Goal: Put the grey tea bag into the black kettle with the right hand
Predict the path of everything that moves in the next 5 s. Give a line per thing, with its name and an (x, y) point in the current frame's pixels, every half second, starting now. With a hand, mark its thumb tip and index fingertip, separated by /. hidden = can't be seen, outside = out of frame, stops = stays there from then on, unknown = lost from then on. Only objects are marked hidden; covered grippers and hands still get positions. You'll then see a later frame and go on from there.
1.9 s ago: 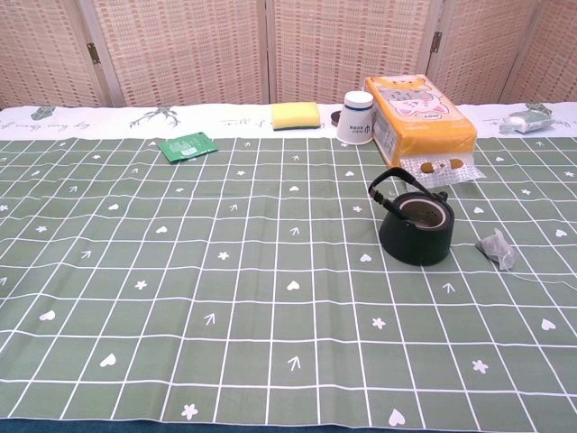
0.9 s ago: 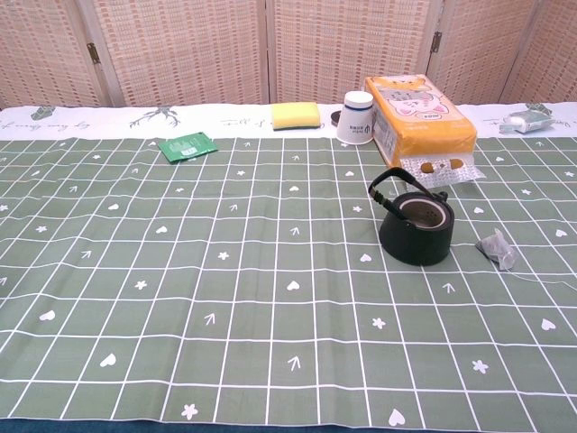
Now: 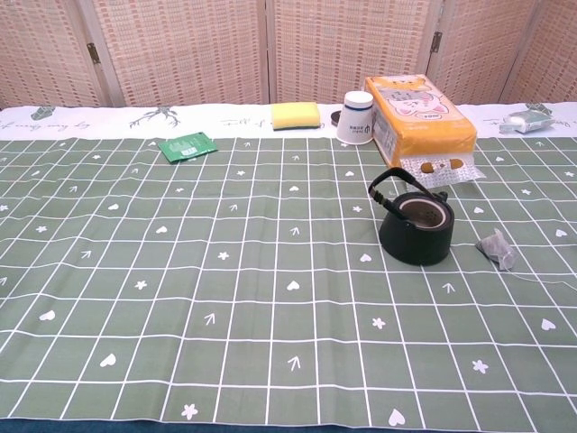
grey tea bag: (497, 249) (497, 249) (497, 249) (497, 249) (497, 249) (497, 249) (497, 249) (497, 249) (523, 261) (490, 225) (518, 236)

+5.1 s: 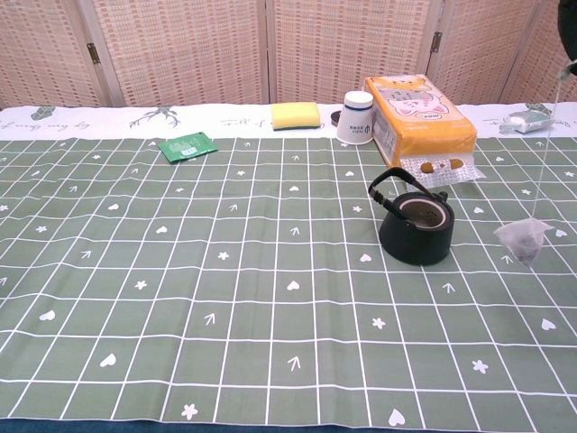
grey tea bag: (525, 239) (459, 205) (464, 224) (445, 214) (419, 202) (423, 211) stops
right robot hand: (572, 69)/(573, 59) (531, 69)/(535, 58) (487, 77)/(490, 67) (463, 79)/(465, 69) (468, 101)/(470, 91) (497, 159)/(497, 149) (541, 240)/(540, 230) (575, 265)/(504, 208) (551, 226)/(478, 153) (502, 237)/(438, 183) (473, 247)/(419, 204)

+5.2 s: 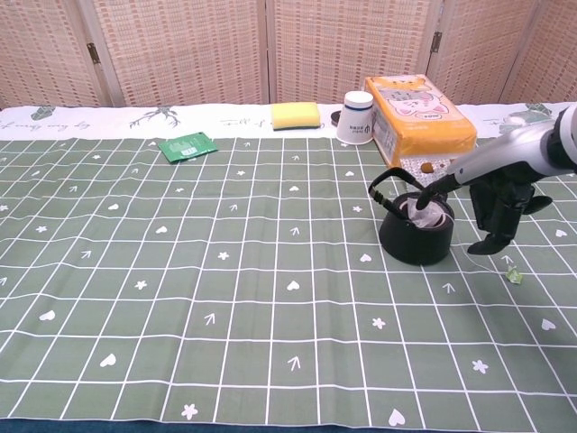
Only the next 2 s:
grey tea bag: (425, 214) (427, 218) (427, 229) stops
right robot hand: (469, 250)/(419, 207) (472, 258)/(424, 219) (470, 269)/(429, 229) (486, 236)/(436, 197) outside

